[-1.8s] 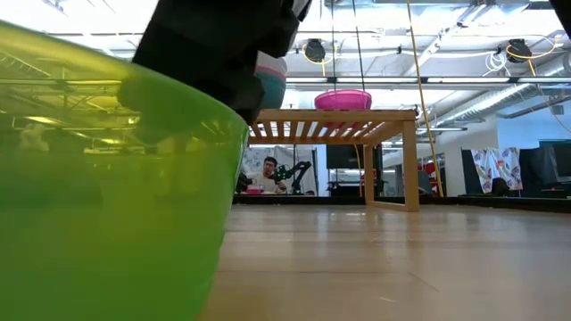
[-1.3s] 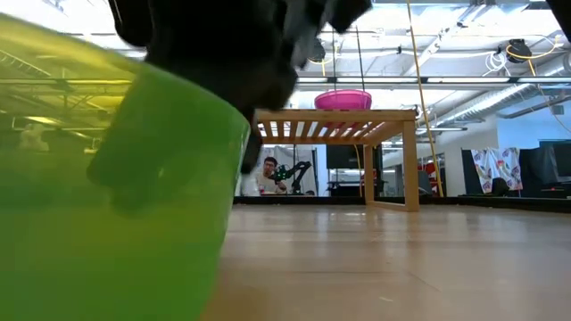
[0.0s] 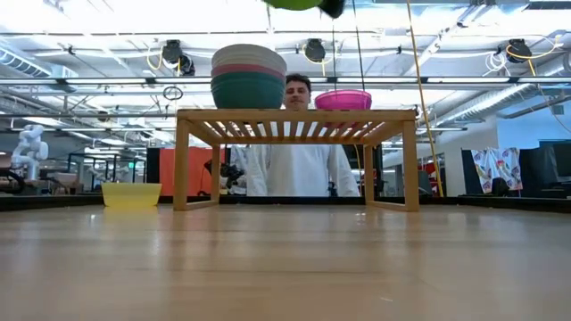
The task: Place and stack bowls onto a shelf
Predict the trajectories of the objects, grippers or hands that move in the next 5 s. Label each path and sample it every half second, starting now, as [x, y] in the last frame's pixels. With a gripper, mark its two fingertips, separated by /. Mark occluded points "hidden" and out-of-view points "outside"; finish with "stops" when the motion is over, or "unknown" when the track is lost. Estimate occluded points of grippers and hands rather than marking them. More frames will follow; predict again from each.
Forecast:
translucent green bowl: [293, 1] [318, 14] [344, 27] [351, 54] [349, 83] [348, 89] [347, 90] stops
robot's right gripper: outside [328, 11]/[328, 11] [343, 43]/[343, 43] [349, 66]/[349, 66] [348, 95]/[348, 95] [345, 105]/[345, 105] [344, 99]/[344, 100] [339, 66]/[338, 68] [364, 3]/[365, 5] outside outside

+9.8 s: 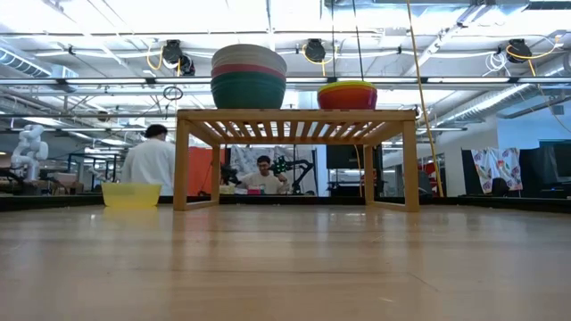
blue bowl: hidden hidden [234, 7] [242, 22] [241, 45] [236, 53] [238, 50] [242, 45] [245, 41] stops
robot's left gripper: outside outside [226, 15]/[226, 15] [235, 38]/[235, 38] [228, 58]/[228, 58] [222, 70]/[223, 68] [224, 68]/[226, 65] [231, 49]/[234, 46] [232, 48]/[234, 45] [234, 45]/[236, 42] [231, 55]/[233, 52]

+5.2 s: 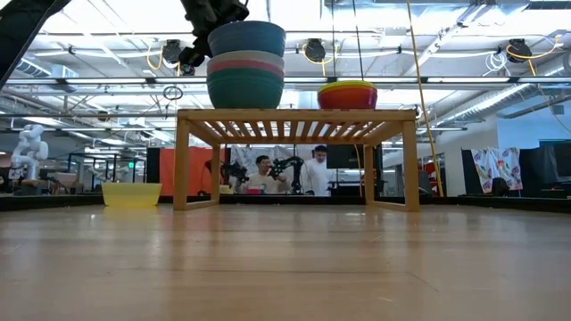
blue bowl: [247, 45] [245, 37] [248, 52] [249, 46] [251, 46] [251, 48] [252, 50] [250, 54] [248, 58] [244, 64] [244, 61]

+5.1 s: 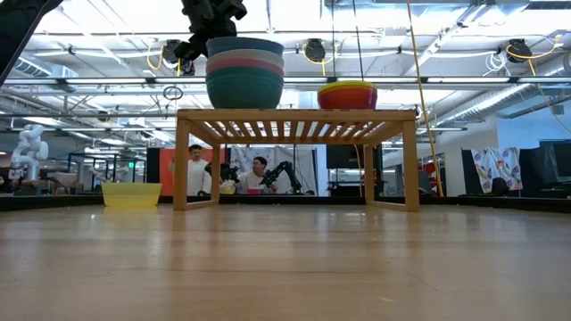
blue bowl: [244, 61] [246, 42] [246, 40] [245, 39] [246, 39] [246, 38] [247, 35] [246, 39] stops

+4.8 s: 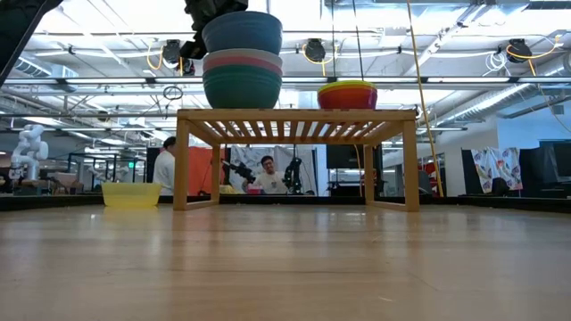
blue bowl: [243, 38] [243, 46] [243, 54] [243, 60] [243, 60] [243, 60] [243, 61] [244, 62] [246, 65] stops
robot's left gripper: [230, 51]/[231, 50] [229, 53]/[230, 52] [232, 54]/[234, 51] [229, 55]/[235, 49] [224, 45]/[230, 39] outside outside [176, 28]/[176, 19] [218, 63]/[220, 57] [224, 70]/[227, 66] [170, 59]/[171, 54]

